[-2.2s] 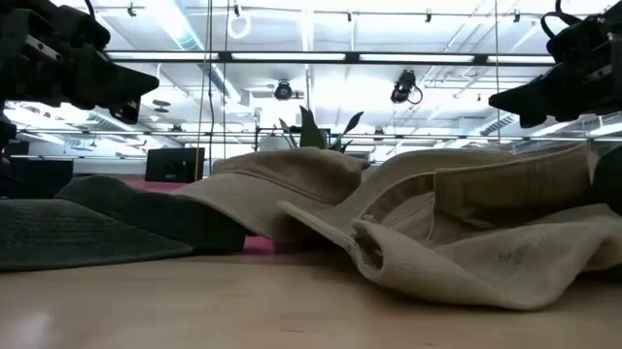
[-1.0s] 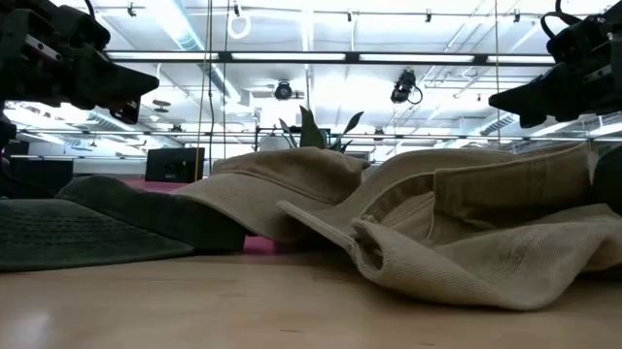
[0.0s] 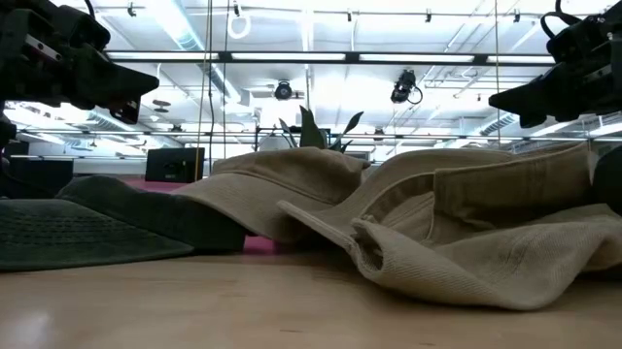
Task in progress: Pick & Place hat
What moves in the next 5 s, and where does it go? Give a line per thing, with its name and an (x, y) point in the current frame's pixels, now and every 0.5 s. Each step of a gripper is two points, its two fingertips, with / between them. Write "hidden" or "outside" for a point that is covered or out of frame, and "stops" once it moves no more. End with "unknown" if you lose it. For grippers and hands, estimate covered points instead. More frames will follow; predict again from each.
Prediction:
robot's right gripper: (490, 103)/(488, 104) (489, 103)/(488, 104) (489, 103)/(488, 104) (489, 103)/(488, 104) (489, 104)/(488, 104) outside outside outside outside outside outside

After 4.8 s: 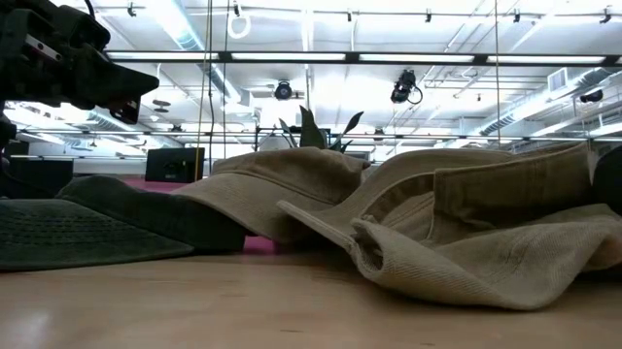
tan baseball cap: (466, 225) (466, 225) (466, 225) (466, 225) (466, 225) (466, 225) (474, 223) (482, 221) (453, 181) (413, 131) (374, 80)
robot's right gripper: outside outside (419, 3)/(418, 7) (432, 78)/(432, 85) (419, 118)/(419, 140) (417, 149)/(417, 169) (424, 154)/(421, 169) (425, 162)/(425, 163) (411, 123)/(410, 124) (389, 20)/(389, 21) (399, 25)/(400, 25)

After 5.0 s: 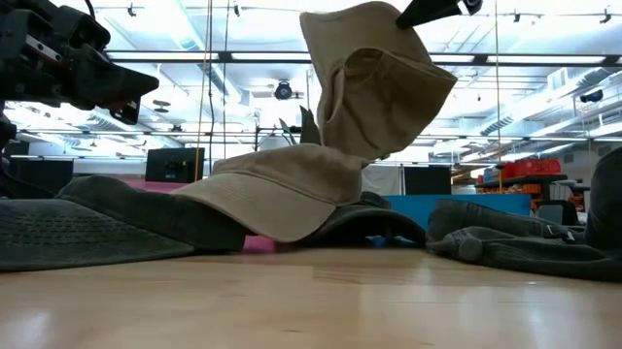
tan baseball cap: (374, 80) (388, 91) (402, 97) (419, 103) (438, 109) (454, 118) (458, 138) (463, 159) (460, 173) (451, 181) (448, 184)
robot's right gripper: (399, 25)/(400, 25) (413, 39)/(414, 39) (420, 46)/(420, 45) (429, 47)/(430, 47) (429, 66)/(429, 65) (477, 75)/(478, 75) (481, 108)/(481, 108) (478, 120)/(480, 119) (455, 132)/(462, 130) (425, 119)/(441, 116) (444, 108)/(457, 107)

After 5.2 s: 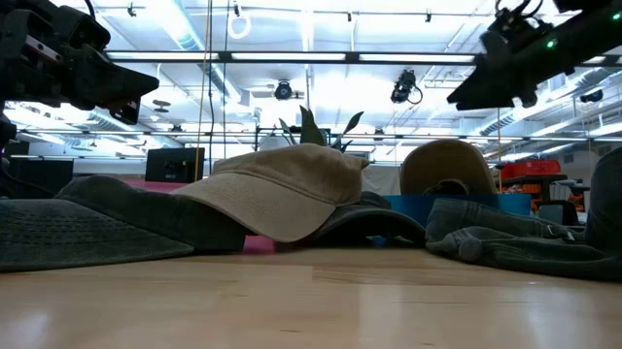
tan baseball cap: (448, 184) (441, 187) (435, 189) (427, 195) (421, 202) (423, 206) (433, 210) stops
blue plastic bin: (447, 218) (447, 218) (447, 218) (444, 218) (437, 217) (431, 216) stops
robot's right gripper: (448, 100)/(456, 106) (477, 131)/(487, 136) (471, 157)/(479, 160) (435, 170)/(442, 171) (407, 173)/(413, 175) (414, 182)/(414, 182) (425, 163)/(425, 163) (405, 125)/(404, 126) (402, 50)/(400, 53) outside (324, 47)/(324, 49)

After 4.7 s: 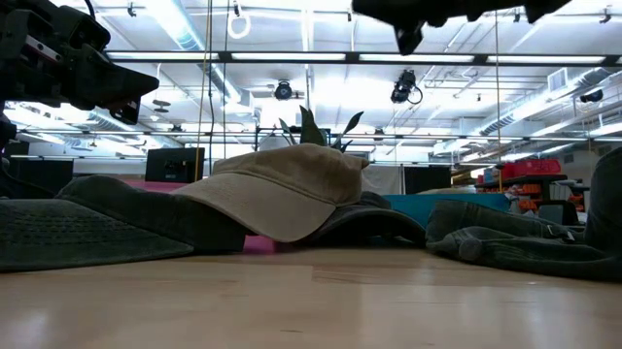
tan baseball cap: (279, 191) (279, 191) (279, 191) (276, 192) (284, 136) (321, 110) (374, 127) (426, 145) (445, 175) (442, 194) (441, 197)
robot's right gripper: (355, 3)/(354, 7) (307, 67)/(307, 69) (294, 116)/(293, 123) (288, 187)/(287, 187) (290, 122)/(290, 122) (357, 67)/(357, 67) (411, 77)/(411, 77) (436, 121)/(436, 121) (442, 163)/(442, 163) (440, 204)/(440, 204) (437, 209)/(440, 208)

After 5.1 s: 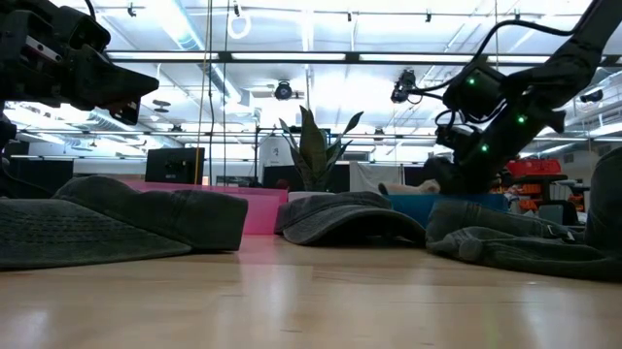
robot's right gripper: (436, 207)/(440, 206) (431, 185)/(442, 186) (416, 129)/(426, 132) (437, 135)/(452, 135) (434, 176)/(448, 179) (440, 212)/(454, 212) (432, 199)/(446, 200) (429, 160)/(442, 164) (415, 111)/(420, 129) (406, 93)/(410, 111) (423, 23)/(414, 51)

